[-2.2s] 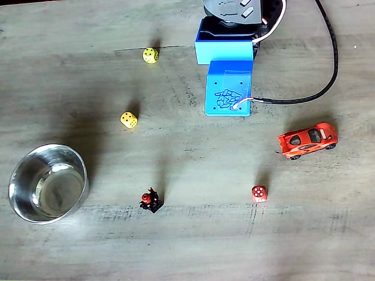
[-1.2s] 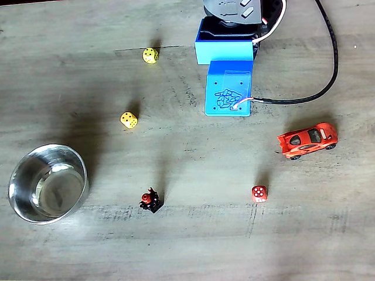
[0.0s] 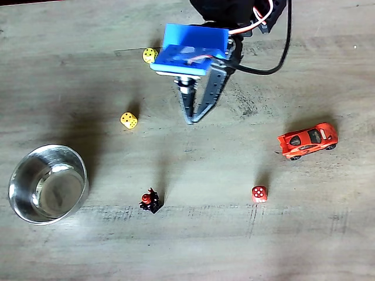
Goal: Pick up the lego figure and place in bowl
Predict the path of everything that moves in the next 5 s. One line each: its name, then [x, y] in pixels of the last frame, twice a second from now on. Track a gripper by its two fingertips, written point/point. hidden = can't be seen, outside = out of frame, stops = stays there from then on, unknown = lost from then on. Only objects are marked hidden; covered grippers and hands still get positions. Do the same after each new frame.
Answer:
black robot gripper: [189, 124]/[193, 123] [166, 130]/[169, 129] [146, 139]/[150, 138] [137, 146]/[141, 146] [143, 152]/[147, 151] [145, 154]/[148, 153] [146, 155]/[156, 159] [143, 162]/[163, 171] [139, 172]/[166, 186] [133, 183]/[162, 197] [134, 184]/[163, 199]

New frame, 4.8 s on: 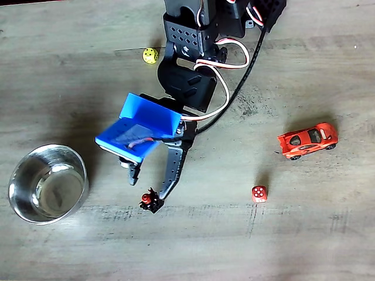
red and black lego figure: [150, 201] [150, 201] [150, 201] [150, 201] [150, 201] [150, 201] [150, 201] [150, 201] [150, 201] [150, 201] [142, 194]
black robot gripper: [132, 184]/[161, 199] [137, 184]/[166, 198] [131, 189]/[173, 206] [132, 193]/[176, 210] [133, 199]/[175, 216] [133, 201]/[175, 218] [134, 201]/[170, 217] [134, 201]/[162, 214] [134, 201]/[159, 214] [134, 201]/[159, 214] [134, 201]/[149, 209]

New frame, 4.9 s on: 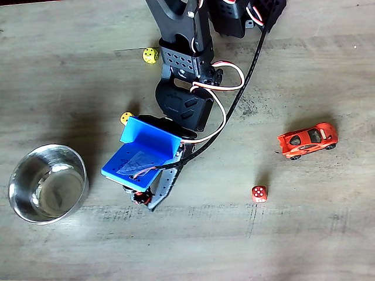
red and black lego figure: [142, 195] [142, 189] [142, 189] [133, 192] [113, 193] [73, 177] [31, 162] [36, 166] [38, 169] [56, 189] [60, 194]
black robot gripper: [134, 201]/[150, 210] [134, 201]/[145, 206] [134, 201]/[145, 206] [123, 205]/[135, 210] [103, 207]/[113, 212] [59, 191]/[68, 199] [15, 174]/[23, 184] [21, 177]/[28, 186] [22, 178]/[30, 188] [22, 178]/[39, 199] [22, 180]/[35, 195]

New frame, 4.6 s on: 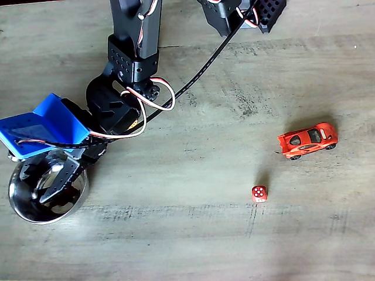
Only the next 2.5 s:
black robot gripper: [22, 178]/[41, 202] [22, 180]/[34, 194] [23, 183]/[26, 186] [41, 192]/[44, 193] [96, 173]/[100, 175] [156, 140]/[160, 141]

